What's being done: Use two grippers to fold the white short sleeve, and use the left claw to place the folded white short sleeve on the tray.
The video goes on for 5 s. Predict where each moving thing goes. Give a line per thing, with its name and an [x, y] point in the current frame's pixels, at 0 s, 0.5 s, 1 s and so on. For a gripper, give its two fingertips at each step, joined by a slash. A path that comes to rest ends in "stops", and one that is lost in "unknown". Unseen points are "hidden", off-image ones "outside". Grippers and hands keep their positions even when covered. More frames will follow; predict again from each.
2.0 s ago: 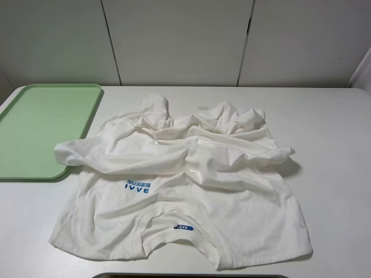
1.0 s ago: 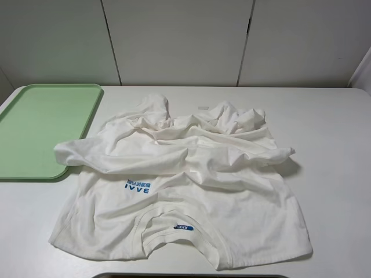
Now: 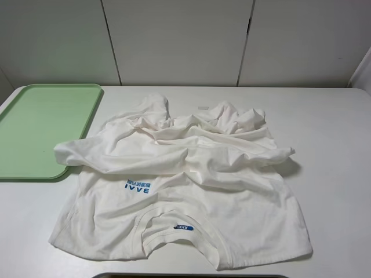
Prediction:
left gripper: outside outside [27, 186]/[0, 149] [77, 213]/[65, 167] [68, 182]/[54, 145] [78, 183]/[68, 152] [93, 173]/[83, 146] [82, 159]/[80, 133] [83, 155]/[81, 130] [85, 152]/[82, 128] [84, 159]/[82, 134]
right gripper: outside outside [305, 173]/[347, 143] [269, 195]/[293, 153] [260, 188]/[281, 149] [258, 182]/[275, 147] [252, 167]/[270, 137] [253, 168]/[264, 142] [270, 174]/[274, 147] [274, 159]/[275, 150] [276, 160]/[277, 155]

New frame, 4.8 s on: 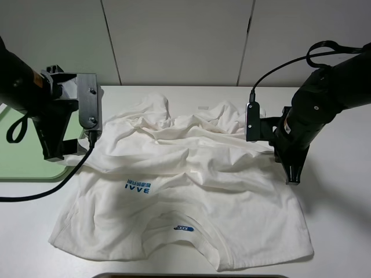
white short-sleeve shirt: [183, 184] [183, 184] [183, 184] [183, 184] [183, 184] [186, 179] [193, 111] [191, 63] [186, 71] [186, 98] [186, 124]
left gripper: [86, 151]/[83, 127] [80, 171]/[81, 145] [82, 166]/[83, 142] [85, 159]/[86, 138] [86, 158]/[86, 149] [83, 132]/[83, 129] [67, 49]/[67, 46] outside outside outside [88, 85]/[88, 82]
right gripper: [276, 160]/[277, 155] [276, 160]/[277, 155] [276, 160]/[276, 155] [275, 160]/[276, 155] [274, 159]/[274, 154] [279, 127]/[280, 123] [316, 44]/[317, 42] outside outside outside [278, 78]/[278, 75]

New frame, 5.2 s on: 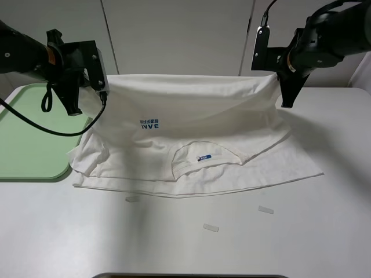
white short-sleeve shirt: [187, 134] [188, 147] [188, 155] [187, 158] stops
left gripper: [88, 85]/[88, 82] [81, 112]/[82, 109] [72, 142]/[73, 139] [68, 155]/[71, 149] [73, 157]/[75, 131] [81, 139]/[75, 101] [89, 121]/[74, 71] outside outside outside outside
right gripper: [278, 78]/[278, 75] [285, 114]/[285, 110] [296, 140]/[296, 137] [297, 153]/[295, 143] [296, 152]/[298, 122] [300, 126]/[312, 85] [303, 101]/[326, 49] [301, 89]/[333, 38] [297, 81]/[338, 34] [295, 78]/[339, 35] [294, 79]/[339, 39]

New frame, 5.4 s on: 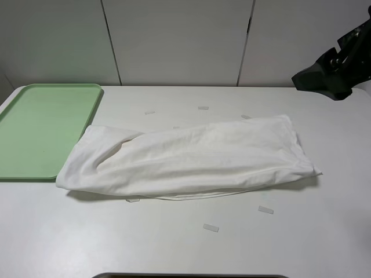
right gripper: [293, 81]/[338, 42] [290, 91]/[341, 58] [272, 94]/[332, 80] [260, 103]/[316, 96] [252, 114]/[299, 110] [253, 119]/[291, 119] [276, 126]/[311, 129] [273, 140]/[304, 142] [278, 143]/[297, 143] [283, 145]/[289, 145] [280, 132]/[283, 132]

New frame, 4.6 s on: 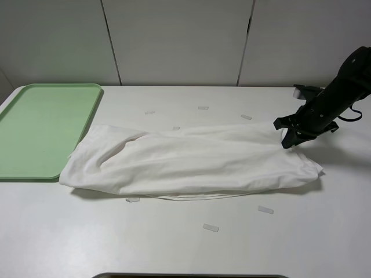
white short-sleeve shirt: [190, 161] [191, 157] [183, 157] [167, 159] [163, 160] stops
right gripper: [284, 146]/[287, 145] [277, 127]/[280, 126] [253, 121]/[256, 120] [220, 126]/[222, 125] [209, 131]/[212, 130] [164, 137]/[180, 137] [168, 135]/[183, 135] [188, 131]/[196, 131] [201, 128]/[204, 127] [195, 126]/[198, 126] [215, 139]/[219, 138]

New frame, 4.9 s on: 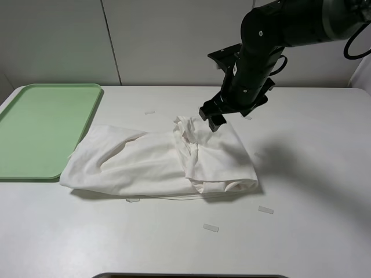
right gripper: [212, 130]/[216, 129] [215, 153]/[219, 152] [221, 135]/[225, 134] [237, 106]/[241, 105] outside outside outside outside outside outside outside

